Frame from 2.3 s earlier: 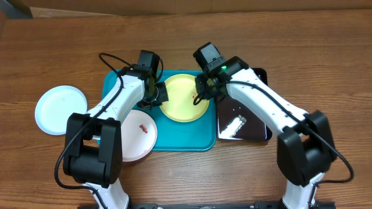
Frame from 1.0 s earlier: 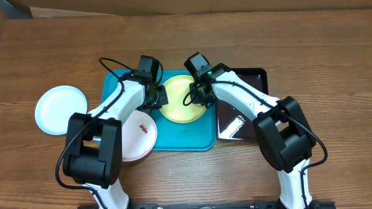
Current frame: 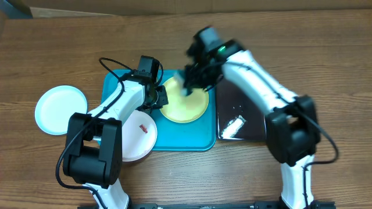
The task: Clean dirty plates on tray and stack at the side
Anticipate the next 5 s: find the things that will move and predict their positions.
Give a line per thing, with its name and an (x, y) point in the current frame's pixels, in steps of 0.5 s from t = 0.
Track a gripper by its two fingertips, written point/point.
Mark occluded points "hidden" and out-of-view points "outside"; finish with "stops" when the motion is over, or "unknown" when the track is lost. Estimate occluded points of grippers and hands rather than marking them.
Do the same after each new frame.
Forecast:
yellow plate: (184, 99) (182, 100) (201, 90) (224, 77) (243, 65) (239, 61) (224, 61) (166, 66) (102, 87) (54, 109) (61, 109)
green sponge: (183, 83) (240, 77) (266, 77) (284, 79) (295, 78) hidden hidden (253, 80) stops
robot's left gripper: (158, 104)/(160, 104) (158, 105)/(158, 105) (156, 90)/(156, 90) (176, 65)/(176, 65) (225, 57)/(225, 57) (221, 53)/(221, 53) (211, 51)/(211, 51) (145, 65)/(145, 65) (48, 100)/(48, 100) (42, 131)/(42, 131) (46, 131)/(46, 131)
robot's right gripper: (187, 86)/(187, 86) (247, 79)/(247, 79) (289, 81)/(289, 81) (299, 80)/(300, 80) (295, 82)/(295, 82) (281, 81)/(281, 81) (255, 84)/(255, 84) stops

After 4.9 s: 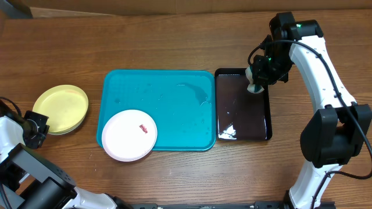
pale pink plate: (130, 135) (130, 135) (130, 135) (130, 135) (130, 135) (132, 134) (140, 125) (149, 117) (157, 110) (164, 108) (165, 108)
green sponge: (253, 80) (253, 81) (254, 82) (255, 83) (255, 83) (255, 83) (255, 83) (255, 83) (253, 83) (239, 86) (214, 89)
robot's left gripper: (47, 130)/(47, 130) (46, 141)/(54, 119) (80, 139)/(91, 123) (94, 142)/(107, 131) (104, 155)/(113, 148) (108, 155)/(112, 152) (112, 155)/(112, 155) (112, 128)/(112, 128) (135, 120)/(135, 120) (140, 119)/(145, 116) (139, 119)/(143, 117)
robot's right gripper: (256, 84)/(256, 84) (256, 84)/(256, 84) (256, 85)/(256, 85) (257, 87)/(257, 87) (257, 87)/(257, 87) (257, 87)/(257, 87) (257, 87)/(257, 87) (257, 87)/(257, 87) (257, 87)/(257, 87) (239, 88)/(239, 88) (208, 94)/(208, 94)

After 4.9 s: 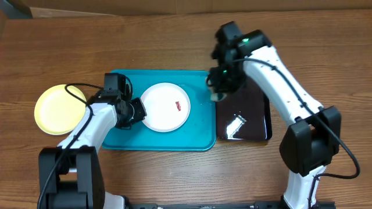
pale pink plate: (165, 107) (165, 109) (166, 109) (165, 108) (164, 107) (164, 107) (165, 107) (165, 108) (162, 106) (152, 93) (164, 79)
green sponge: (214, 89) hidden hidden hidden hidden hidden (171, 103) (195, 83) (261, 85) (272, 88) (264, 83)
robot's left gripper: (139, 117)/(143, 115) (142, 118)/(142, 118) (142, 120)/(144, 119) (142, 117)/(142, 117) (143, 118)/(143, 118) (143, 118)/(143, 118) (143, 119)/(143, 119) (141, 121)/(145, 119) (140, 122)/(140, 121) (127, 98)/(127, 98) (134, 83)/(134, 83)
robot's right gripper: (215, 92)/(215, 92) (193, 95)/(193, 95) (187, 101)/(187, 101) (187, 101)/(187, 101) (184, 104)/(184, 104) (179, 108)/(179, 108) (159, 113)/(159, 113) (203, 83)/(204, 83) (268, 84)/(268, 84) (274, 86)/(274, 86) (263, 83)/(263, 83)

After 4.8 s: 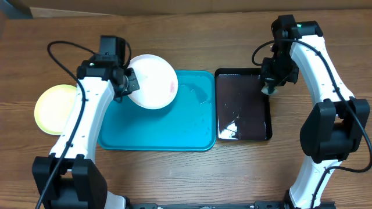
pale pink plate: (151, 82) (184, 74) (233, 69) (249, 62) (244, 59) (201, 58) (151, 73) (101, 88) (60, 102) (58, 108) (59, 109)
green sponge: (269, 87) (256, 77) (276, 70) (281, 71) (281, 71) (269, 73) (256, 81) (243, 90) (233, 97) (234, 98) (236, 102)
robot's left gripper: (126, 87)/(126, 87) (160, 73)/(160, 73) (202, 65)/(202, 65) (226, 59)/(226, 59) (224, 55)/(224, 55) (172, 58)/(172, 58) (108, 77)/(108, 77) (64, 102)/(64, 102) (43, 125)/(43, 125) (44, 134)/(48, 125) (59, 114)/(67, 98)
robot's right gripper: (270, 86)/(270, 86) (258, 79)/(258, 79) (278, 74)/(278, 74) (282, 74)/(283, 74) (282, 74)/(282, 74) (268, 77)/(268, 77) (237, 95)/(238, 95) (234, 100)/(234, 100) (235, 100)/(235, 100) (236, 100)/(237, 100) (234, 99)/(242, 99)

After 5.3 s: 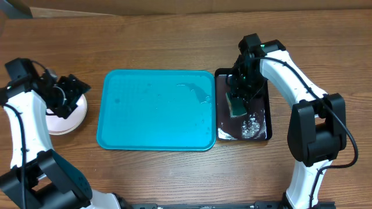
robot's left gripper: (78, 104)/(91, 87) (112, 95)/(135, 85) (126, 94)/(150, 87) stops
robot's right gripper: (232, 99)/(244, 99) (230, 77)/(256, 79) (230, 77)/(256, 79) (230, 77)/(256, 79) (216, 81)/(242, 79) (257, 48)/(299, 37) (295, 108)/(339, 99) (280, 115)/(314, 107) (268, 118)/(297, 114) (265, 121)/(297, 115) (265, 121)/(297, 114)

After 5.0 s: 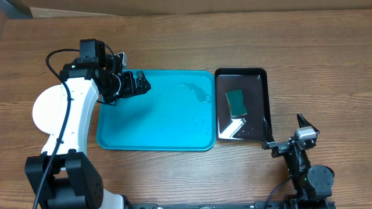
robot's left gripper: (125, 93)/(150, 87) (125, 93)/(150, 87) (125, 92)/(149, 86) (104, 83)/(137, 83) (103, 118)/(137, 121) (74, 118)/(120, 124) (88, 114)/(122, 114) (101, 125)/(130, 121) stops

